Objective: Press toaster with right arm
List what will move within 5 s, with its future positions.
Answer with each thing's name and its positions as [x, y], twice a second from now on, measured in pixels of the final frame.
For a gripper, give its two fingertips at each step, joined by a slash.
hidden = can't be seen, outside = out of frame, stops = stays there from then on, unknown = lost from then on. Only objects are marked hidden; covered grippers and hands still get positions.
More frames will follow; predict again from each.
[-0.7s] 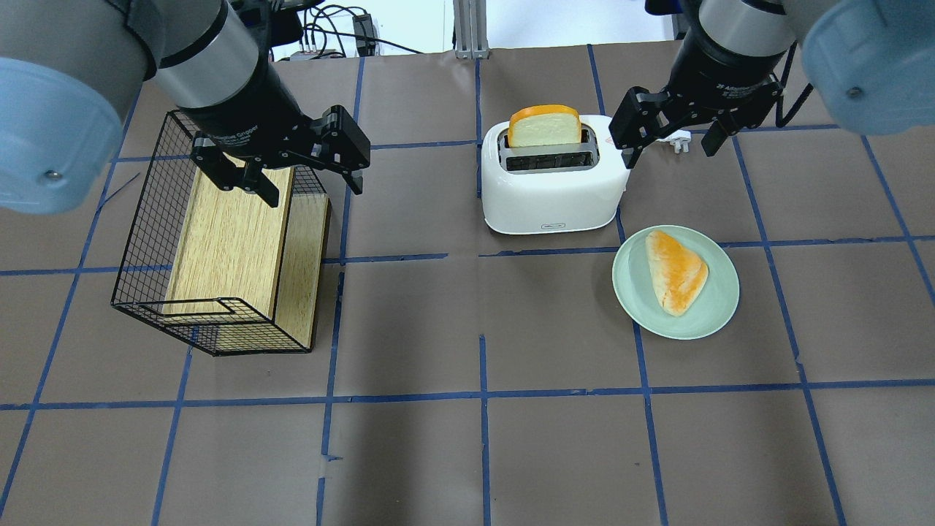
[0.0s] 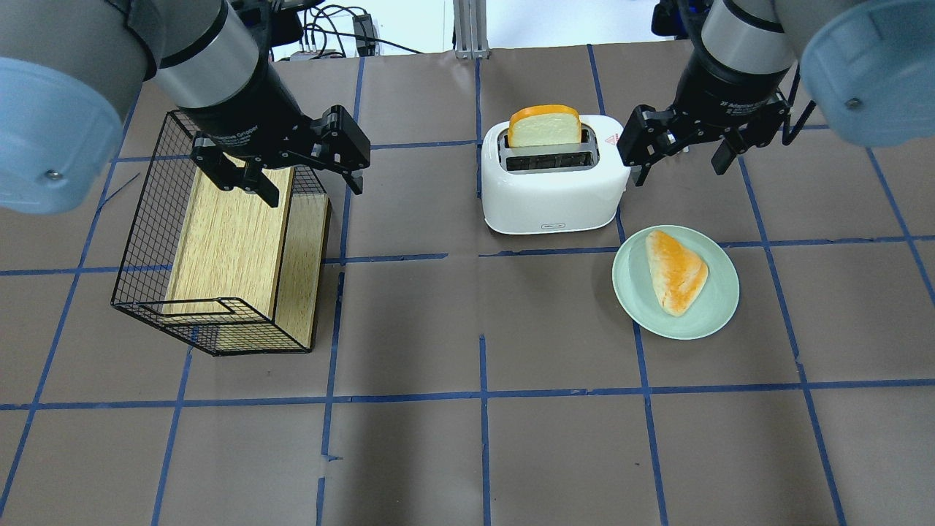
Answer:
robot's right gripper: [638, 178]/[712, 168] [645, 187]/[718, 177] [646, 185]/[715, 169] [675, 160]/[713, 120] [671, 146]/[681, 119] [660, 133]/[660, 133] [649, 143]/[649, 143] [644, 158]/[644, 157] [640, 158]/[640, 157] stops

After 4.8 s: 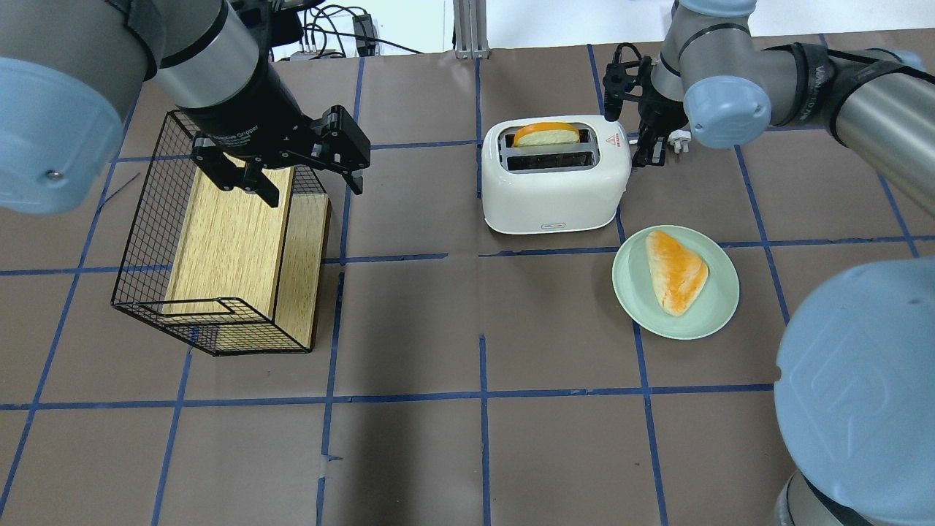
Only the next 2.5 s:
bread slice with orange crust: [545, 150] [544, 142] [544, 134] stops
robot's right gripper: [638, 163]/[638, 163] [638, 164]/[638, 164] [648, 133]/[650, 128] [662, 116]/[710, 91] [653, 141]/[727, 128] [639, 186]/[714, 178]

